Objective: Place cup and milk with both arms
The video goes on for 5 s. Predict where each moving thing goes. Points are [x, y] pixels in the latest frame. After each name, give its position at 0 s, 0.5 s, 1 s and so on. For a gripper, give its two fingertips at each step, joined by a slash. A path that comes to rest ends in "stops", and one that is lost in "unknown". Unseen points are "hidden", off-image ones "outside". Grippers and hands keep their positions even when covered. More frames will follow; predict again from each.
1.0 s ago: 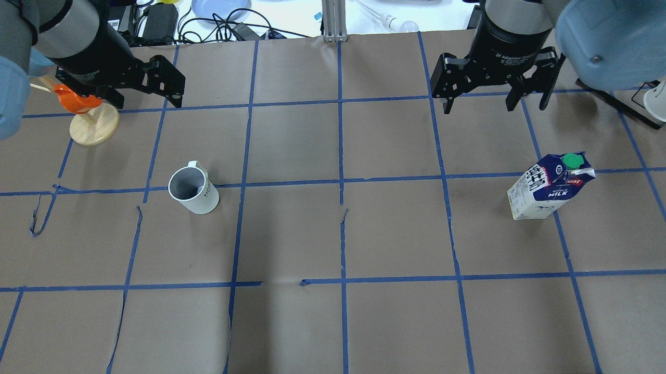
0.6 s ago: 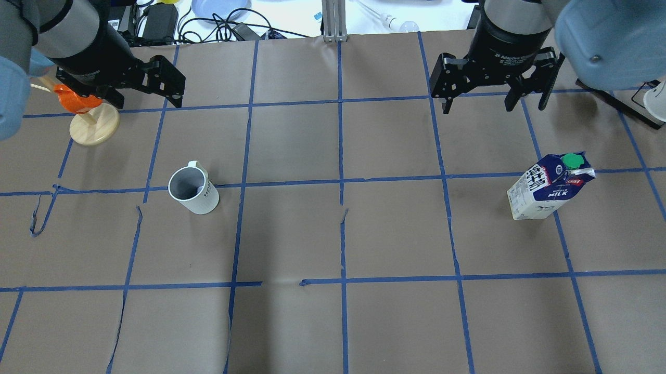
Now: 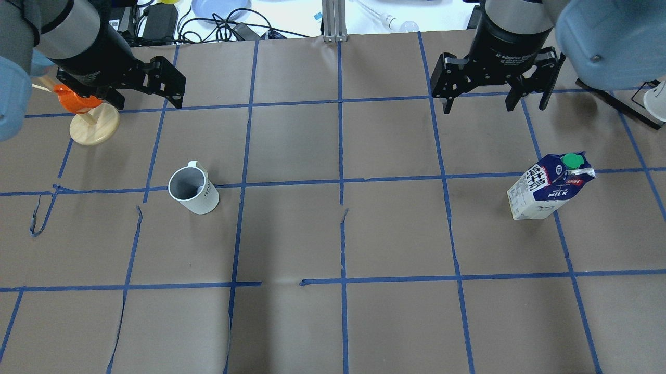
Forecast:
white mug: [194, 189] [194, 189] [194, 189] [194, 189] [194, 189] [194, 189] [194, 189] [196, 188] [211, 178] [249, 164] [303, 160]
robot's left gripper: [126, 105]/[178, 103] [126, 104]/[179, 103] [126, 104]/[179, 103] [123, 108]/[175, 106] [110, 142]/[157, 137] [131, 159]/[170, 156] [150, 180]/[183, 177] [172, 184]/[188, 183] [184, 178]/[186, 178] [229, 156]/[231, 156] [286, 159]/[287, 159]
robot's right gripper: [448, 108]/[505, 106] [449, 107]/[506, 105] [448, 106]/[506, 104] [448, 106]/[506, 104] [467, 103]/[524, 100] [545, 107]/[600, 107] [540, 142]/[588, 142] [534, 163]/[579, 161] [542, 150]/[589, 148] [545, 150]/[593, 148] [540, 172]/[586, 171]

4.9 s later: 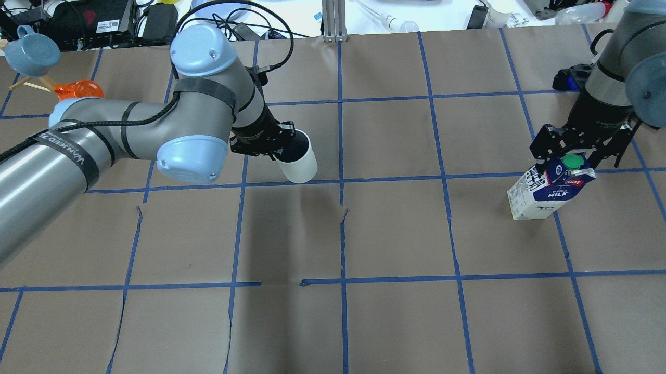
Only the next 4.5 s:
white mug: [296, 157] [323, 169] [334, 165] [339, 162] stops
blue and white milk carton: [548, 187] [548, 187] [558, 177] [549, 150] [492, 132] [427, 141] [387, 156] [379, 157] stops
robot's left gripper: [273, 155]/[275, 155] [304, 170]/[306, 169] [319, 167]/[320, 166] [320, 159]/[323, 158] [293, 148]/[317, 142] [202, 122]/[246, 116] [164, 116]/[211, 111] [162, 109]/[210, 104] [161, 105]/[209, 100] [154, 102]/[203, 97]
robot's right gripper: [540, 169]/[586, 168] [548, 177]/[583, 176] [560, 175]/[581, 174] [559, 138]/[580, 137] [491, 116]/[512, 115] [416, 128]/[436, 130] [378, 147]/[397, 149] [371, 145]/[395, 148] [365, 131]/[409, 135] [401, 105]/[452, 108]

